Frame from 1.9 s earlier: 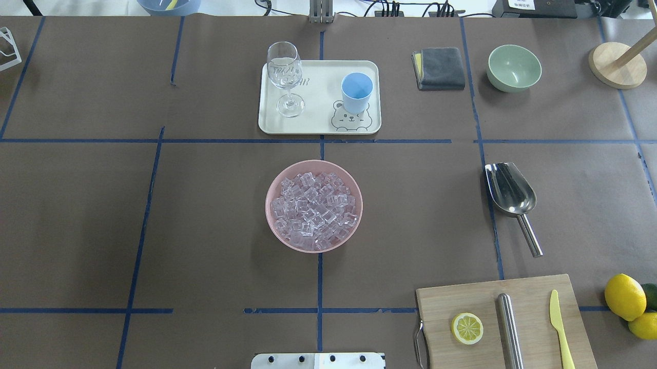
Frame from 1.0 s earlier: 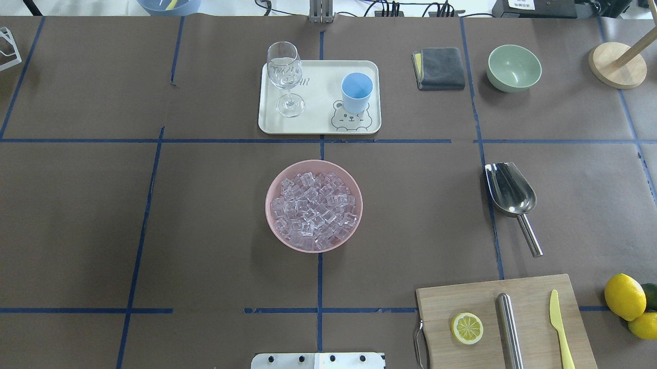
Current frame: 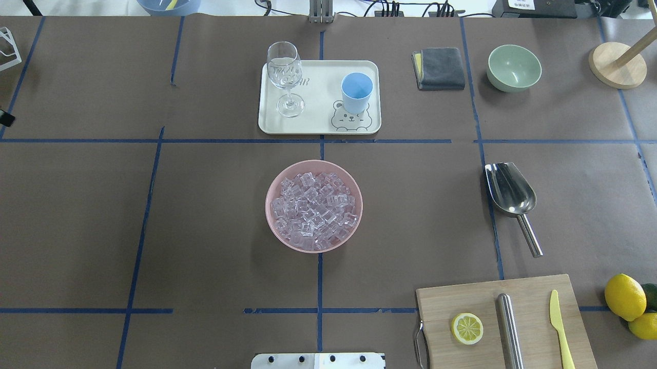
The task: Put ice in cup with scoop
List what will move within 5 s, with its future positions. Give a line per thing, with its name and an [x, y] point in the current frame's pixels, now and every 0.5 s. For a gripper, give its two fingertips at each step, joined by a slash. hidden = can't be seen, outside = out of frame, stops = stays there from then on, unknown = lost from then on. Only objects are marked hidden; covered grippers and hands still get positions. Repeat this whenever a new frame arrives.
metal scoop: [514, 200] [514, 200] [514, 200] [514, 200] [514, 200] [514, 200] [514, 200] [514, 200] [512, 198] [489, 193] [457, 188]
robot's left gripper: outside/[14, 125] [105, 135]/[112, 166] [179, 148]/[180, 186] [222, 169]/[224, 207] [243, 190]/[244, 228] [248, 191]/[250, 229] [250, 190]/[252, 228] stops
robot's right gripper: outside [641, 147]/outside [624, 162]/outside [589, 185]/[624, 185] [551, 215]/[590, 215] [526, 238]/[567, 237] [505, 238]/[544, 235] [502, 239]/[537, 236] [513, 237]/[522, 236] [506, 227]/[515, 225] [472, 230]/[480, 226]

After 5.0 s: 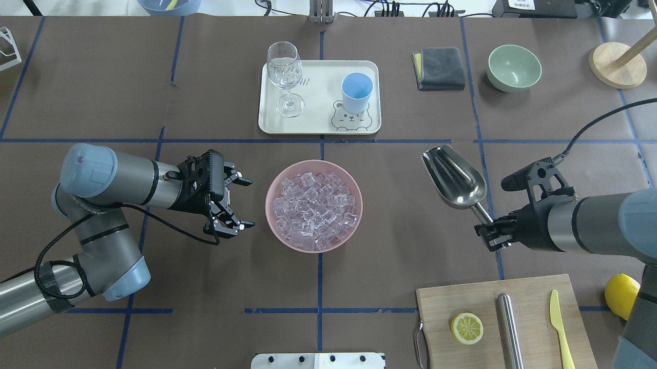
metal scoop: [462, 188] [404, 194] [372, 205] [362, 224] [363, 233] [352, 229] [345, 226] [343, 224] [342, 220] [339, 220] [336, 219]
robot's left gripper: [250, 186]/[252, 224] [250, 185]/[252, 223] [250, 185]/[252, 223] [252, 184]/[254, 222] [252, 181]/[255, 219] [251, 178]/[255, 216] [251, 177]/[255, 216] [254, 176]/[257, 215] stops
robot's right gripper: [476, 230]/[484, 225] [425, 236]/[433, 231] [403, 249]/[411, 242] [405, 252]/[411, 243] [407, 251]/[413, 241] [393, 244]/[398, 234] [385, 246]/[390, 237] [383, 246]/[388, 237] [378, 244]/[383, 235] [378, 247]/[383, 239] [371, 250]/[377, 242]

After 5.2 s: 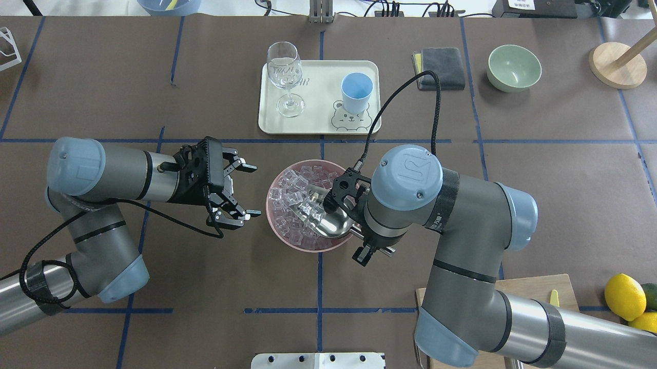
metal scoop: [334, 218] [328, 214] [328, 209] [329, 203] [343, 178] [361, 143] [380, 108] [380, 104] [378, 103] [378, 94] hidden
robot's left gripper: [255, 172]/[259, 213] [253, 169]/[257, 209] [251, 166]/[255, 206] [250, 165]/[254, 205] [242, 161]/[246, 201] [233, 157]/[237, 196] stops
robot's right gripper: [368, 250]/[373, 242] [361, 248]/[367, 240] [361, 246]/[367, 239] [361, 243]/[367, 236] [368, 225]/[374, 218] [392, 186]/[400, 181] [400, 151]/[409, 147] [397, 141]/[406, 138] [394, 145]/[403, 141] [393, 135]/[402, 132] [391, 131]/[400, 127]

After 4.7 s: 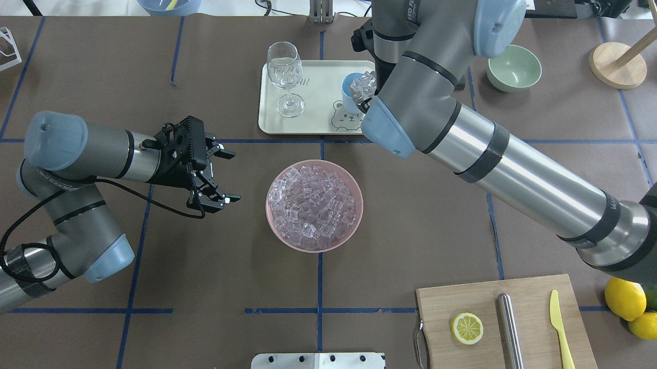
metal scoop: [378, 90] hidden hidden hidden [443, 116] [500, 132] [521, 169] [533, 193] [530, 198] stops
robot's left gripper: [233, 159]/[238, 198] [233, 157]/[237, 196] [233, 157]/[238, 196] [233, 158]/[237, 197] [232, 155]/[237, 194] [210, 134]/[216, 172] [168, 112]/[179, 146] [152, 104]/[166, 137] [122, 97]/[138, 129] [42, 111]/[65, 138] outside
robot's right gripper: [393, 133]/[402, 129] [394, 131]/[403, 127] [404, 132]/[412, 127] [414, 135]/[422, 131] [456, 156]/[465, 153] [501, 177]/[510, 176] [532, 217]/[541, 217] [531, 239]/[539, 238] [526, 240]/[540, 239] [525, 227]/[563, 227] [587, 181]/[627, 186]

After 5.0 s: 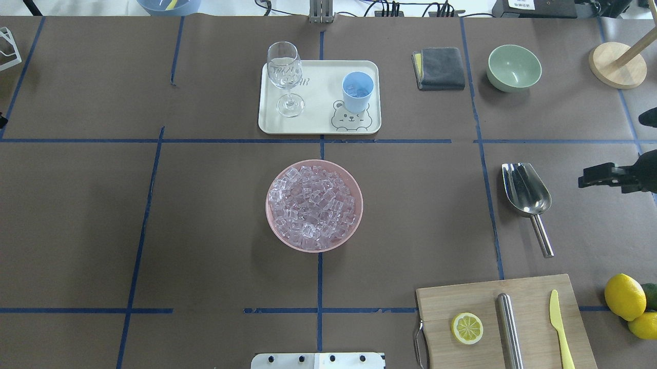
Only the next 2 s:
robot's left gripper: outside/[2, 126] outside outside outside outside
robot's right gripper: [580, 184]/[620, 189] outside outside outside outside

